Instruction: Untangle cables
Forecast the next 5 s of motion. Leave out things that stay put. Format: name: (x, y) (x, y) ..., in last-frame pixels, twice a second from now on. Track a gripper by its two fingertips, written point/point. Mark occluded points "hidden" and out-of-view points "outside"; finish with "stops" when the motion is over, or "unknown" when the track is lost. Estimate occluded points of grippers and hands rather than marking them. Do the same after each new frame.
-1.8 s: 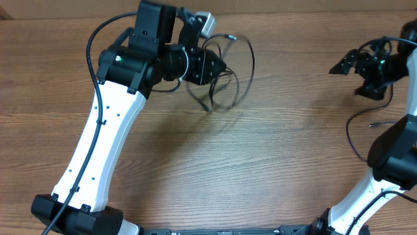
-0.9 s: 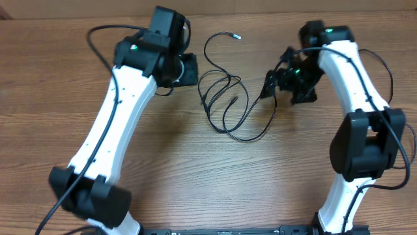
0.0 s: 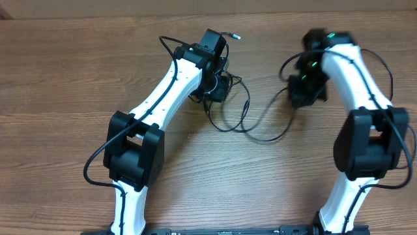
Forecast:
long black cable with silver plug: (251, 99) (313, 80) (319, 99) (323, 106) (323, 106) (321, 104) (329, 95) (376, 92) (378, 102) (369, 103) (360, 104)
short black cable: (222, 102) (218, 104) (215, 99) (215, 94) (215, 94) (216, 94) (224, 96) (232, 104) (222, 120) (233, 130) (244, 139)
robot's left gripper: (215, 97)/(221, 98) (186, 104)/(186, 104) (176, 82)/(176, 82) (186, 79)/(186, 79) (187, 79)/(187, 79) (188, 78)/(188, 78) (188, 79)/(188, 79) (159, 89)/(159, 89) (184, 70)/(184, 70) (227, 73)/(238, 76) (170, 88)/(184, 87)
robot's right gripper: (297, 104)/(297, 104) outside outside (382, 38)/(413, 62) (315, 98)/(345, 106) (319, 119)/(322, 119) (353, 71)/(353, 71) outside outside (386, 47)/(414, 73) (323, 62)/(354, 78)

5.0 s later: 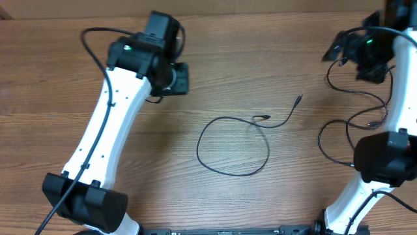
short black cable: (244, 139) (245, 139) (246, 139) (246, 139) (246, 139) (245, 139) (239, 138) (248, 128) (287, 120) (310, 133) (310, 133)
robot's left gripper: (170, 88)/(184, 87) (147, 90)/(162, 86) stops
robot's right gripper: (323, 62)/(354, 78) (270, 110)/(301, 117) (254, 133)/(283, 136) (254, 122)/(272, 122) (262, 120)/(284, 121) (263, 121)/(280, 127) (270, 124)/(270, 124) (284, 115)/(284, 115) (379, 63)/(379, 63) (361, 65)/(385, 84) (296, 84)/(318, 91)

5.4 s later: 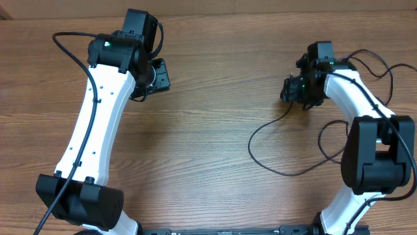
short black cable: (310, 133) (310, 133) (311, 134) (316, 131) (322, 127) (322, 127) (322, 127) (322, 127) (319, 127) (317, 127) (332, 119)
robot's right gripper: (283, 96)/(302, 99) (287, 100)/(297, 102) (292, 104)/(292, 104) (341, 77)/(341, 77) (384, 58)/(398, 68) (333, 85)/(351, 94) (327, 86)/(344, 94) (324, 91)/(343, 93) (323, 98)/(326, 99) (318, 99)/(318, 99) (403, 47)/(403, 47)

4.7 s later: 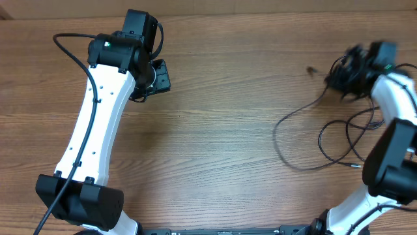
short black cable: (321, 124) (337, 116) (353, 108) stops
robot's left gripper: (149, 91)/(164, 87) (149, 90)/(165, 86) (148, 80)/(170, 75) (127, 101)/(164, 101) (122, 116)/(160, 113) (109, 135)/(147, 128) (104, 148)/(143, 141) stops
robot's right gripper: (331, 76)/(331, 76) (414, 50)/outside (327, 50)/(352, 64) (284, 86)/(315, 89) (288, 96)/(320, 100) (300, 101)/(335, 103) (302, 102)/(338, 104) (300, 102)/(335, 105) (303, 102)/(339, 104) (319, 114)/(360, 113) (321, 118)/(364, 113)

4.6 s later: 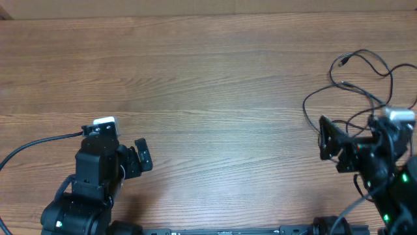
robot's left gripper: (105, 148)/(143, 141) (105, 148)/(143, 141) (105, 148)/(143, 141) (105, 148)/(143, 141) (105, 148)/(143, 141) (105, 148)/(143, 141) (105, 148)/(143, 141) (105, 148)/(143, 141) (105, 149)/(143, 142) (98, 144)/(136, 137) (104, 135)/(141, 133)
robot's right gripper: (324, 119)/(367, 117) (316, 120)/(358, 114) (306, 128)/(344, 120) (296, 133)/(330, 129) stops

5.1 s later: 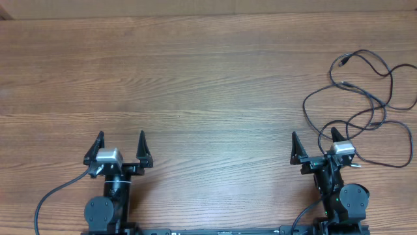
robot's left gripper: (104, 132)/(141, 131) (113, 134)/(149, 138) stops

